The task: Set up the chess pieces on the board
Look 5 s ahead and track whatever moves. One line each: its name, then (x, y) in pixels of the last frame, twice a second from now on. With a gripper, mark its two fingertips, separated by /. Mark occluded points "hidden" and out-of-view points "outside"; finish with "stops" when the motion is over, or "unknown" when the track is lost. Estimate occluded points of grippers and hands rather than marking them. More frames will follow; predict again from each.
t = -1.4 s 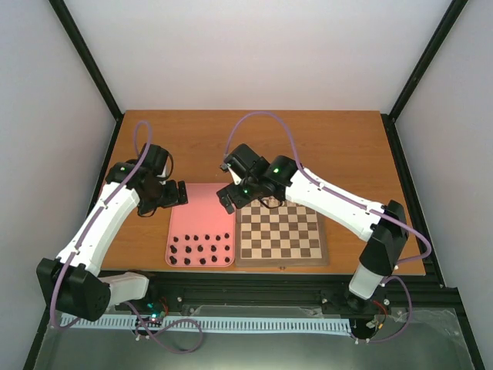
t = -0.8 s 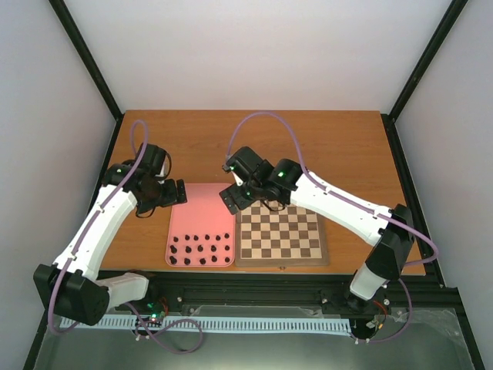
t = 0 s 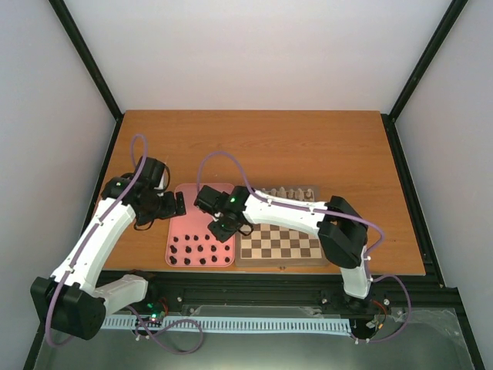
robot's right gripper: (221, 233)/(227, 227) (223, 232)/(231, 226) (224, 238)/(231, 231) (223, 238)/(229, 232) (225, 237)/(227, 235) (226, 235)/(227, 234) (235, 227)/(236, 226) (245, 240)/(246, 239) (244, 243)/(245, 242) (244, 244)/(246, 243) (243, 248)/(250, 242)

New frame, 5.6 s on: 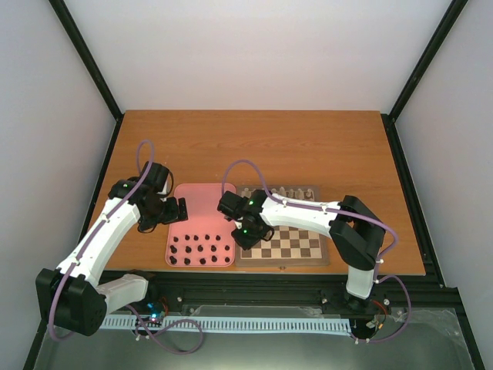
robot's left gripper: (156, 223)/(185, 216) (156, 223)/(185, 216) (157, 222)/(186, 216) (149, 220)/(178, 209) (143, 221)/(171, 208) stops
robot's right gripper: (245, 245)/(251, 240) (244, 245)/(250, 239) (233, 240)/(243, 231) (216, 238)/(225, 229) (213, 239)/(220, 232) (214, 238)/(219, 234) (215, 238)/(219, 234) (218, 237)/(219, 236) (227, 223)/(228, 222) (255, 236)/(256, 235) (253, 240)/(255, 239)

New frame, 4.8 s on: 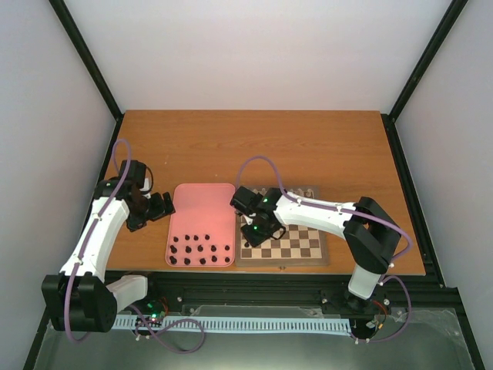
robot's right gripper: (254, 240)/(256, 239) (255, 242)/(257, 241) (254, 243)/(257, 241) (253, 243)/(257, 241) (248, 235)/(258, 228) (223, 234)/(232, 226) (221, 249)/(229, 242) (223, 251)/(229, 245) (225, 247)/(226, 246) (226, 235)/(227, 234) (262, 238)/(264, 237)

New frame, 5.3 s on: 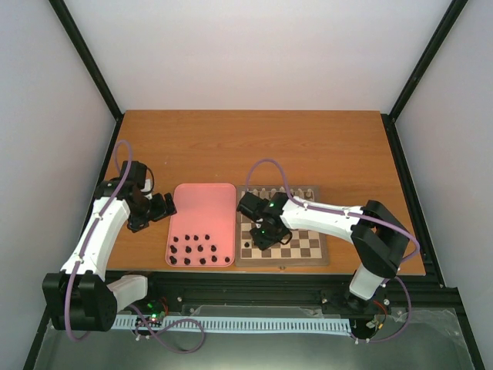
robot's right gripper: (266, 242)/(267, 241) (265, 242)/(266, 242) (265, 243)/(268, 242) (264, 245)/(271, 241) (250, 226)/(260, 220) (222, 254)/(230, 245) (222, 262)/(229, 254) (224, 264)/(230, 256) (226, 260)/(227, 258) (226, 256)/(227, 255) (238, 233)/(239, 232)

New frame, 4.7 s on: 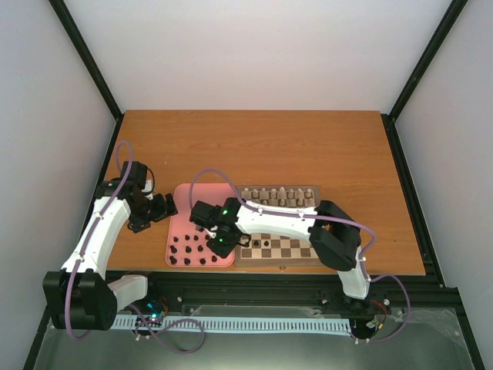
robot's left gripper: (150, 224)/(177, 212) (150, 224)/(177, 212) (150, 225)/(177, 212) (150, 225)/(177, 212) (150, 225)/(177, 212) (150, 225)/(177, 212) (150, 225)/(177, 212) (150, 225)/(177, 212) (146, 209)/(173, 196) (138, 194)/(166, 181) (135, 190)/(163, 177)
robot's right gripper: (223, 248)/(224, 247) (264, 228)/(265, 228) (274, 235)/(275, 235) (273, 238)/(274, 238) (274, 242)/(276, 241) (274, 243)/(276, 242) (273, 244)/(279, 241) (270, 228)/(281, 223) (229, 220)/(239, 213) (207, 238)/(215, 230) (204, 240)/(210, 233)

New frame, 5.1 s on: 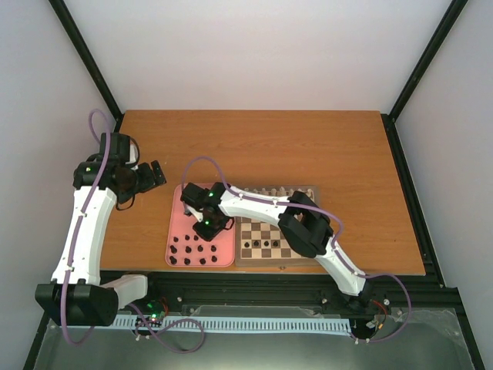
robot's left gripper: (135, 190)/(163, 177) (134, 190)/(163, 177) (138, 204)/(166, 191) (141, 207)/(169, 195) stops
robot's right gripper: (205, 240)/(210, 235) (208, 236)/(209, 235) (234, 210)/(235, 210) (281, 230)/(282, 229) (285, 236)/(286, 236) (285, 241)/(286, 241) (286, 245)/(287, 245) (285, 244)/(286, 243) (284, 243)/(286, 242) (285, 244)/(288, 242) (284, 245)/(291, 241)

